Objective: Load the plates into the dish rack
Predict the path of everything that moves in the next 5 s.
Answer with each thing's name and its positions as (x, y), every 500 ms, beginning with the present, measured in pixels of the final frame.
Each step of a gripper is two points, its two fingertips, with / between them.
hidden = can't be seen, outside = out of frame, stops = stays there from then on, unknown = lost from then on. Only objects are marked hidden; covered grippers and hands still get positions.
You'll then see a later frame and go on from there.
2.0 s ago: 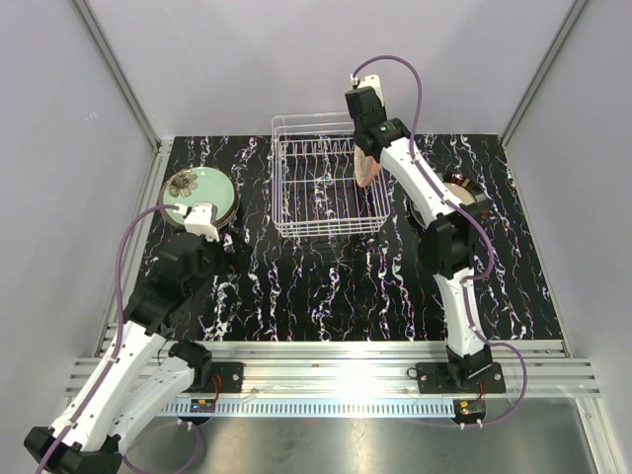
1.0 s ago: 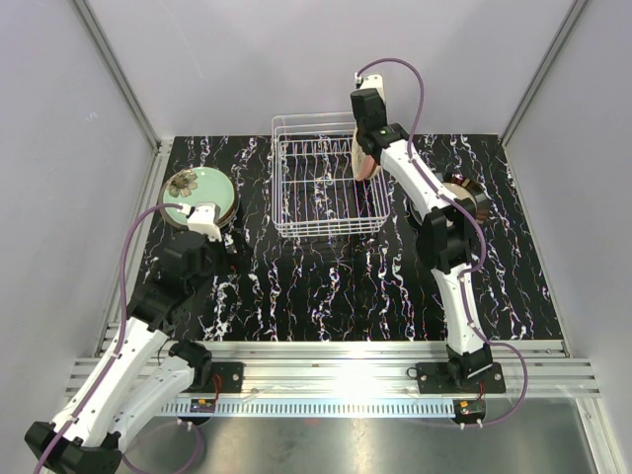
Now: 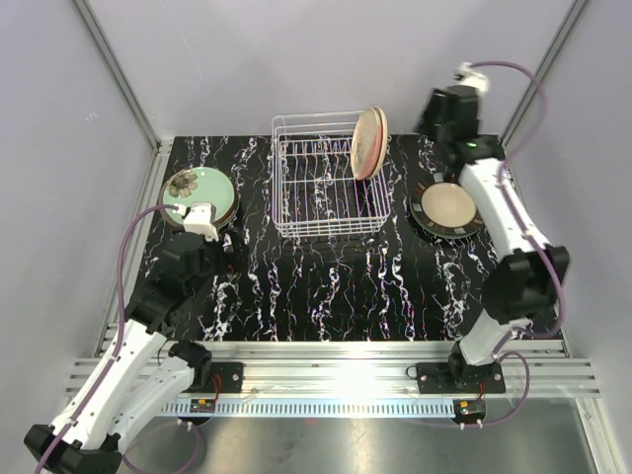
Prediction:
robot's right gripper: (420, 120)/(439, 127) (472, 206)/(479, 217) (479, 219)/(484, 230) (474, 224)/(478, 234) (473, 222)/(475, 229) (470, 219)/(472, 225) (468, 213)/(470, 222) (468, 214)/(469, 219) (470, 213)/(470, 215) (471, 223)/(471, 223) (469, 230)/(469, 230)

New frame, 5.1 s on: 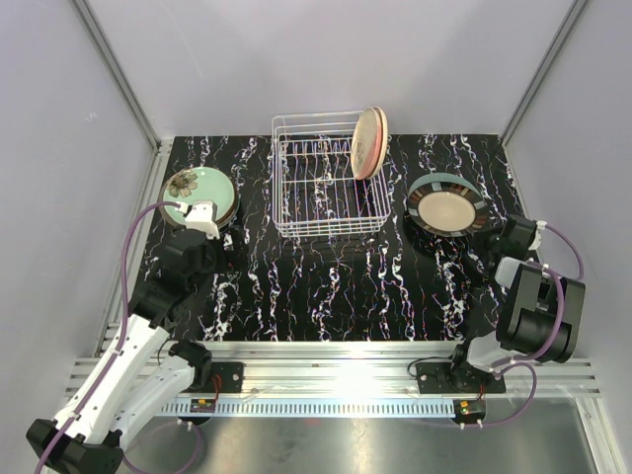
beige plate with dark striped rim: (447, 209) (446, 210) (446, 210) (447, 211) (453, 211) (457, 200) (439, 170) (391, 158) (370, 152) (358, 148) (357, 145)
robot's right gripper: (469, 231)/(469, 231) (467, 229)/(469, 236) (464, 225)/(466, 235) (464, 228)/(465, 230) (469, 228)/(469, 229) (482, 213)/(482, 214) (463, 179)/(463, 180) (419, 154)/(420, 155) (391, 134)/(392, 134) (376, 124)/(377, 123) (374, 119)/(375, 118)

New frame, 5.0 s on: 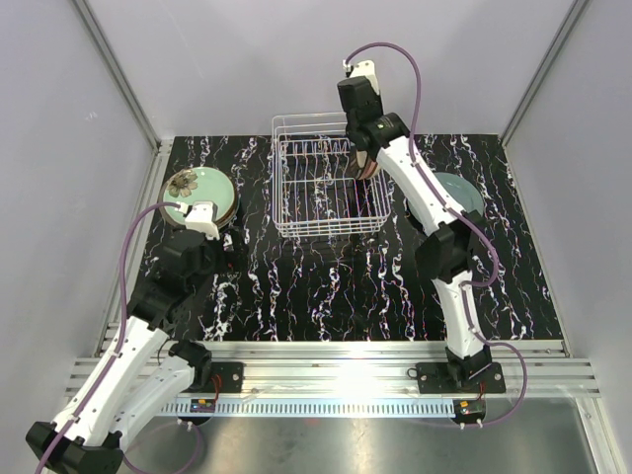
robot's right gripper: (374, 119)/(374, 118) (366, 128)/(366, 127) (362, 127)/(363, 127) (362, 126)/(363, 126) (354, 121)/(362, 119) (360, 113)/(379, 111) (461, 184)/(473, 196) (466, 226)/(469, 240) (459, 228)/(460, 241) (461, 215)/(462, 228) (458, 215)/(459, 221)

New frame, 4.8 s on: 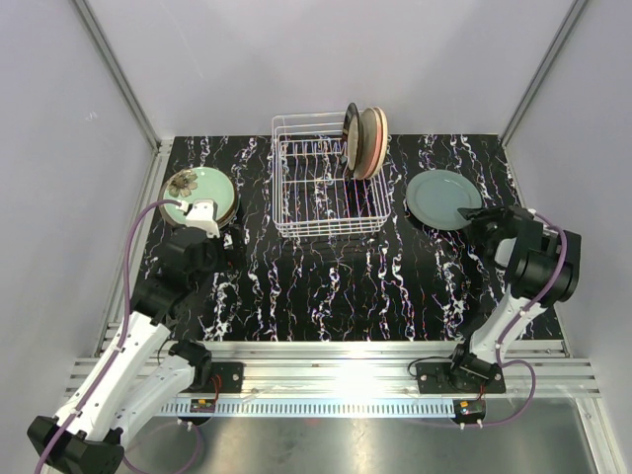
gray-teal plate: (443, 199) (441, 197) (446, 204) (445, 214) (452, 192) (402, 149) (355, 154) (342, 156) (350, 161) (348, 158) (345, 150)
robot's right gripper: (459, 210)/(461, 222) (458, 218)/(459, 220) (465, 215)/(466, 216) (467, 222)/(467, 223) (479, 197)/(480, 198) (439, 135)/(440, 135) (372, 126)/(372, 126) (353, 128)/(353, 128) (354, 132)/(354, 132) (354, 129)/(354, 129) (347, 126)/(347, 126)

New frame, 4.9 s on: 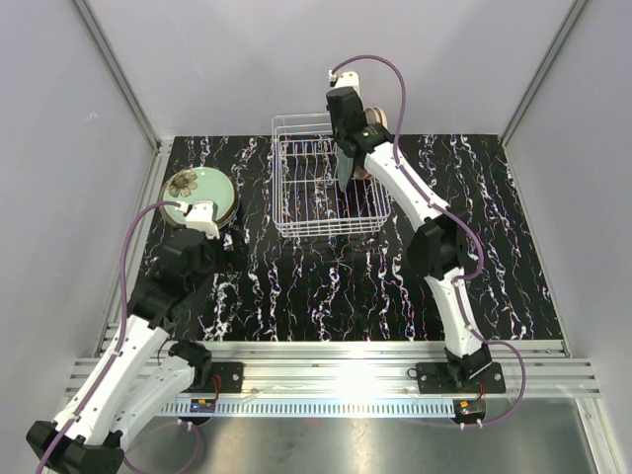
robot's left gripper: (211, 245)/(247, 246) (212, 245)/(248, 246) (213, 245)/(248, 246) (213, 245)/(248, 246) (212, 245)/(248, 246) (200, 244)/(237, 241) (175, 245)/(211, 233) (161, 225)/(190, 204) (170, 221)/(186, 203) (176, 221)/(188, 206) (178, 220)/(188, 206)
robot's right gripper: (347, 126)/(347, 126) (350, 120)/(350, 120) (348, 118)/(348, 118) (346, 113)/(351, 113) (339, 108)/(348, 108) (350, 121)/(365, 119) (385, 196)/(395, 197) (411, 214)/(411, 214) stops

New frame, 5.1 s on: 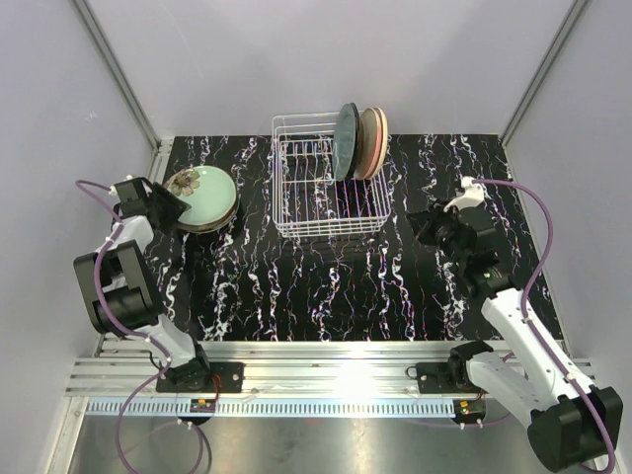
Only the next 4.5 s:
mint green flower plate: (200, 196) (203, 195) (201, 196) (196, 199) (195, 204) (194, 206) (193, 207) (196, 208) (201, 208) (203, 208)
robot's left gripper: (178, 220)/(188, 206) (183, 220)/(187, 214) (180, 218)/(180, 218) (170, 212)/(170, 212) (169, 216)/(169, 216) (167, 217)/(168, 217) (165, 222)/(166, 222) (171, 222)/(171, 222) (177, 225)/(177, 225) (181, 228)/(181, 228)
robot's right gripper: (410, 215)/(410, 215) (411, 215)/(411, 215) (413, 214)/(414, 214) (401, 217)/(405, 217) (342, 229)/(350, 227) (259, 206)/(276, 206) (229, 209)/(250, 213) (223, 213)/(243, 217) (225, 215)/(242, 221) (231, 210)/(237, 212)

